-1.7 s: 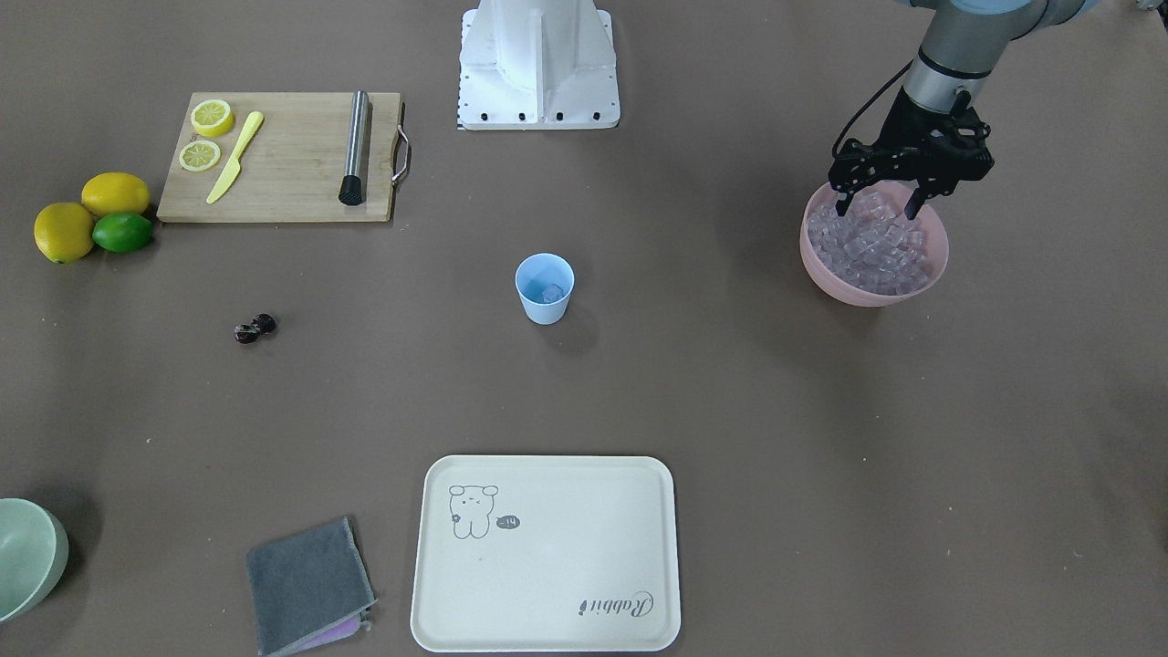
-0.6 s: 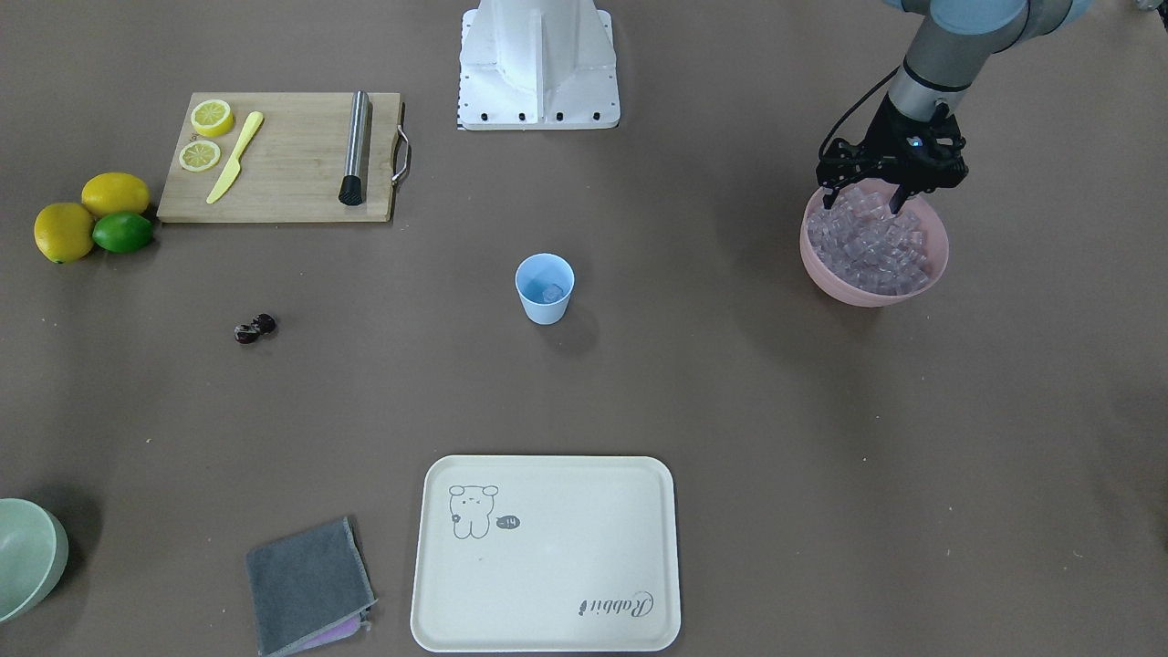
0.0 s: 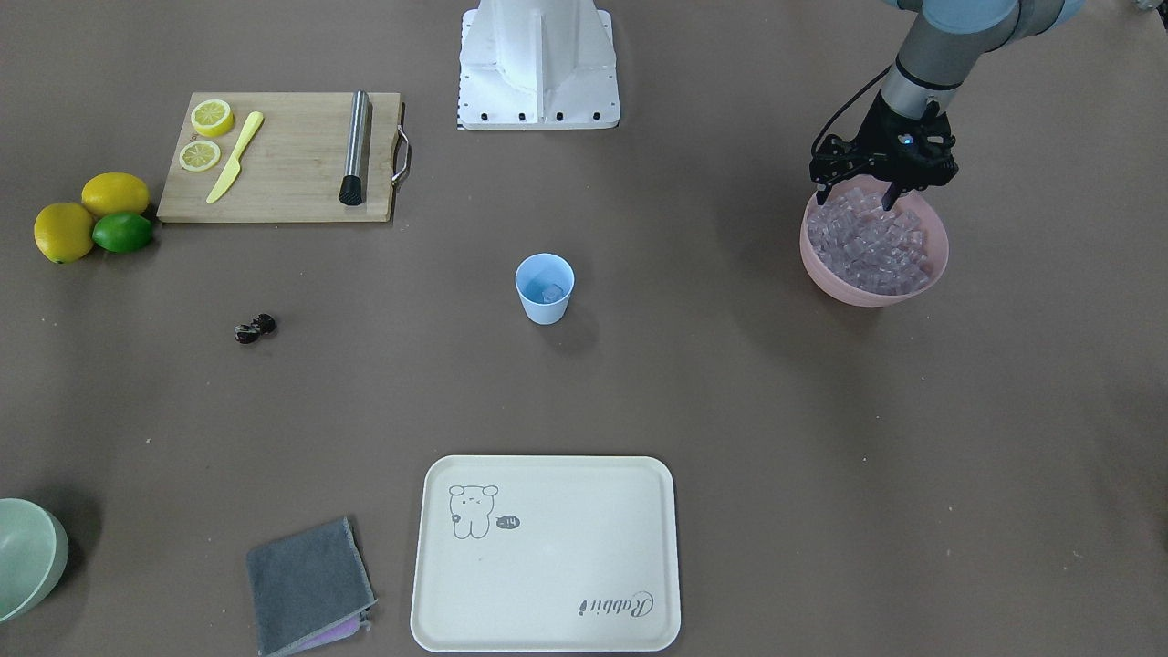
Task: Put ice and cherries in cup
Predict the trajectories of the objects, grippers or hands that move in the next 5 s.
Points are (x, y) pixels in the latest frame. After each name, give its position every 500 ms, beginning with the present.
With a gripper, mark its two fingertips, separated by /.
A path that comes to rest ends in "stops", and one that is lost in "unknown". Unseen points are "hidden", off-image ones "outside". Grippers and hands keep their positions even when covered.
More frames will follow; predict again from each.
robot's left gripper: (882, 208)/(821, 202) (882, 207)/(822, 201) (895, 208)/(834, 199) (897, 217)/(838, 207) (892, 214)/(835, 202) (894, 210)/(837, 198) (893, 210)/(836, 198) (887, 211)/(837, 201) (872, 211)/(844, 205) stops

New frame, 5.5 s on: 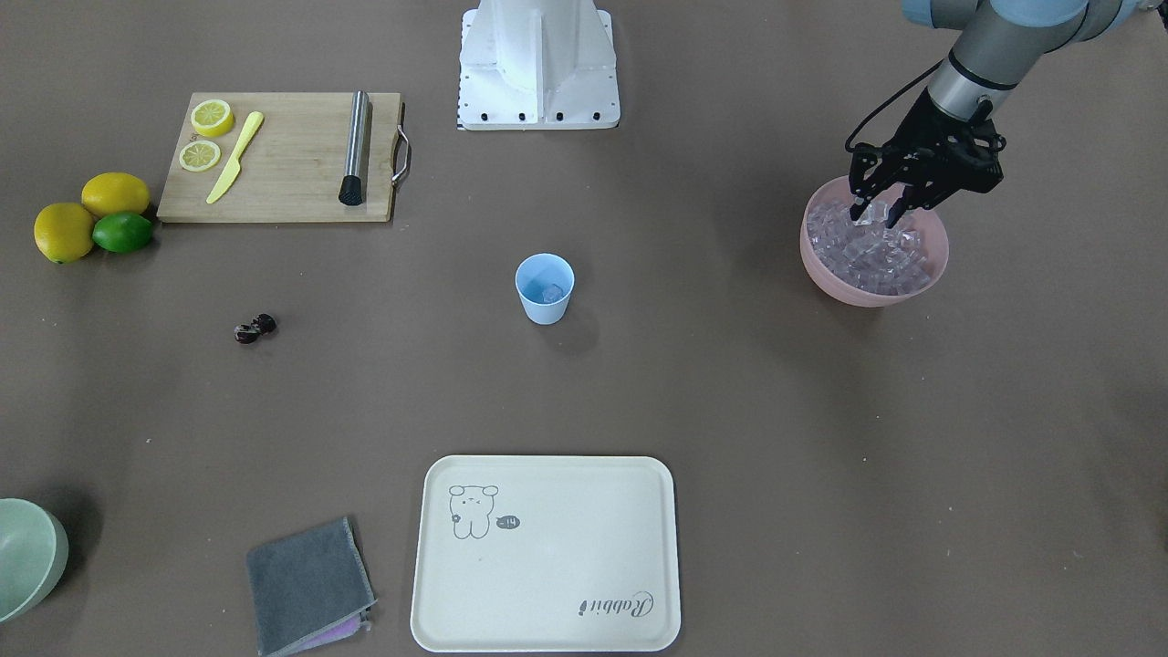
clear ice cube: (874, 214) (780, 226) (692, 239) (614, 255) (547, 269) (547, 275) (546, 281) stops
robot's left gripper: (884, 224)/(855, 217) (799, 246)/(767, 235) (664, 248)/(631, 233) (591, 285)/(560, 270) (555, 278)/(525, 262) (550, 277)/(520, 262) (556, 279)/(526, 265) (565, 280)/(522, 260) (588, 276)/(525, 247) (688, 302)/(622, 274) (849, 319)/(781, 283)
robot's right gripper: outside outside outside outside outside outside outside outside outside (10, 290)/outside (112, 303)/(34, 306)

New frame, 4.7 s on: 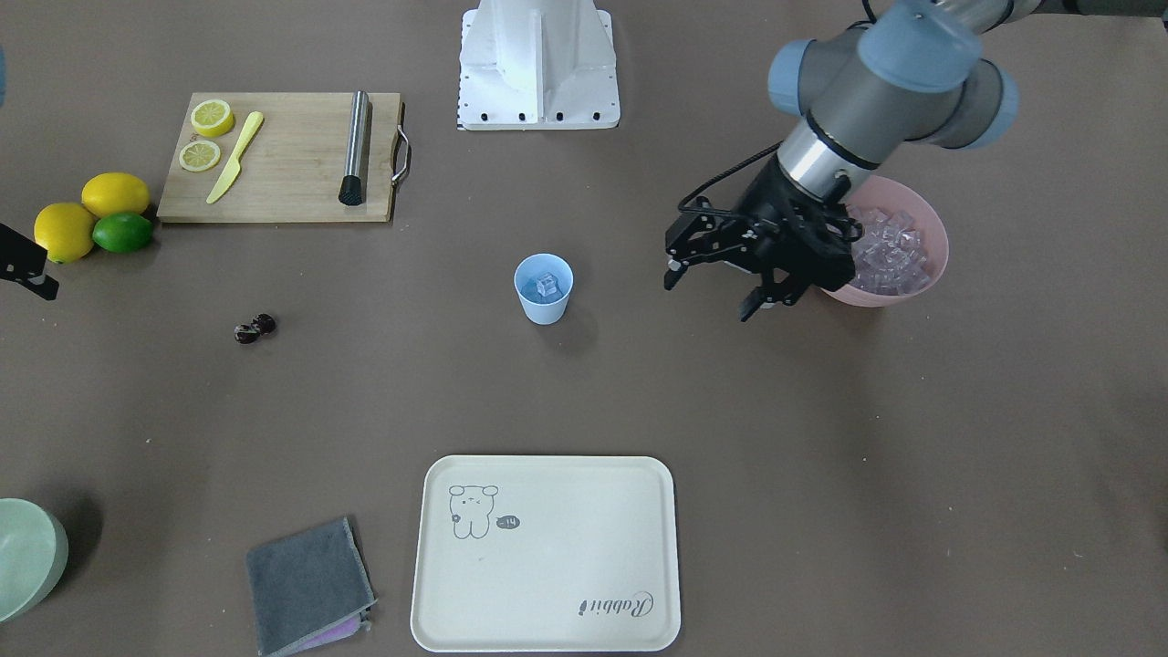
robot's left gripper: (735, 314)/(667, 284) (925, 318)/(857, 279) (1028, 306)/(960, 266) (1054, 298)/(986, 258) stops
robot's right gripper: (50, 293)/outside (143, 305)/(69, 304) (244, 307)/(180, 294) (306, 310)/(246, 292) (283, 325)/(224, 304) (268, 345)/(210, 321) (272, 346)/(217, 322) (275, 341)/(228, 321) (270, 339)/(236, 325) (263, 339)/(239, 329) (256, 340)/(240, 333)

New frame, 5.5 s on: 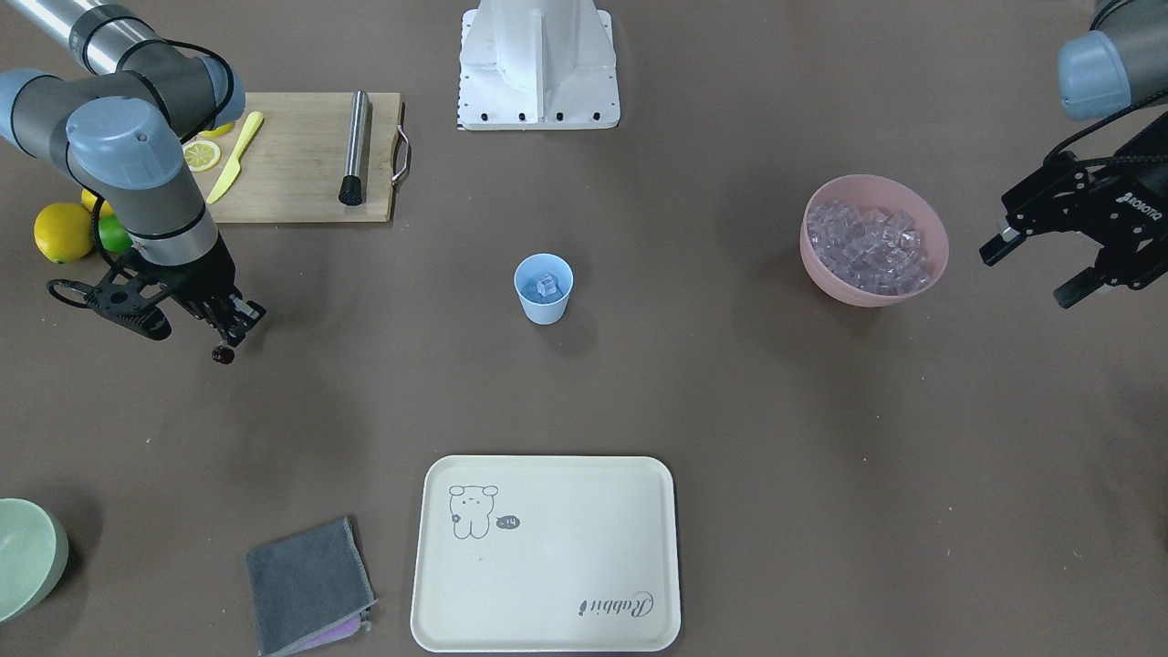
pair of dark cherries: (228, 345) (322, 319) (416, 293) (496, 273) (529, 268) (543, 265) (543, 271) (541, 284) (538, 297) stops
robot's left gripper: (1057, 300)/(987, 260) (1057, 300)/(988, 261) (1058, 302)/(989, 265) (1063, 303)/(997, 269) (1077, 305)/(1012, 275) (1085, 303)/(1020, 274) (1085, 302)/(1022, 273) (1092, 296)/(1028, 267) (1124, 291)/(1056, 262) outside/(1115, 271) outside/(1138, 275)
robot's right gripper: (239, 341)/(239, 340) (263, 338)/(262, 338) (404, 304)/(403, 304) (520, 262)/(519, 263) (553, 256)/(552, 256) (555, 257)/(554, 257) (554, 260)/(552, 260) (574, 249)/(525, 263) (525, 250)/(459, 260) (347, 294)/(275, 300) (96, 320)/(13, 331)

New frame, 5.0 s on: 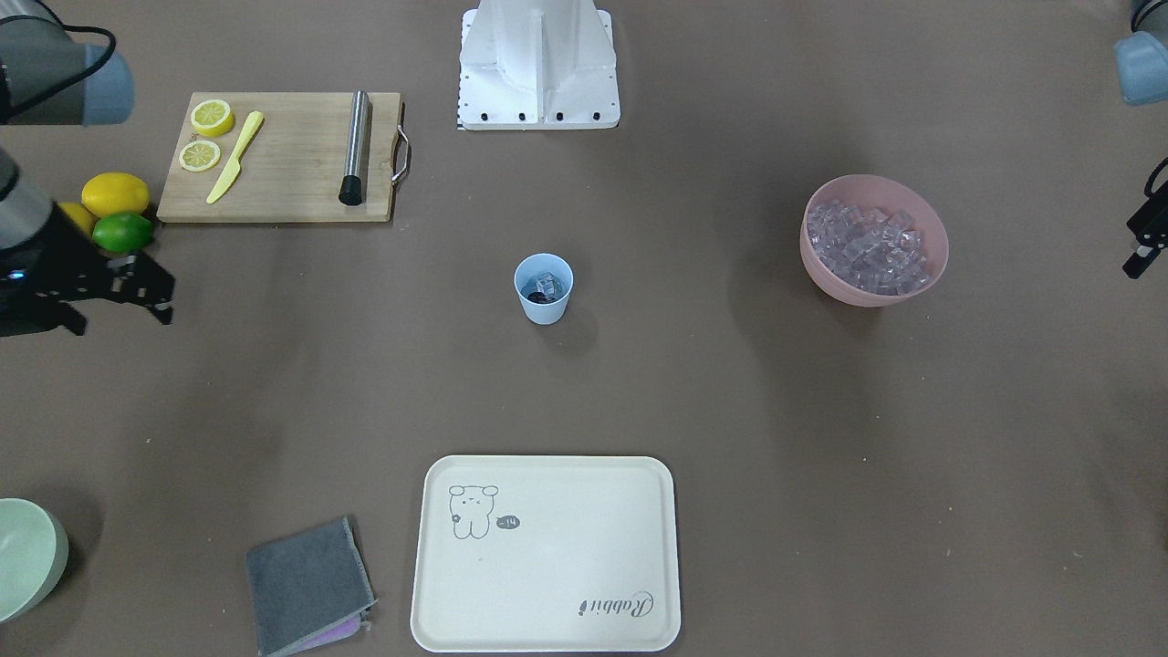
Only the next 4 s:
robot's left gripper: outside/(1135, 275) outside outside outside outside outside outside outside outside
robot's right gripper: (116, 320)/(34, 332) outside outside outside outside outside stops

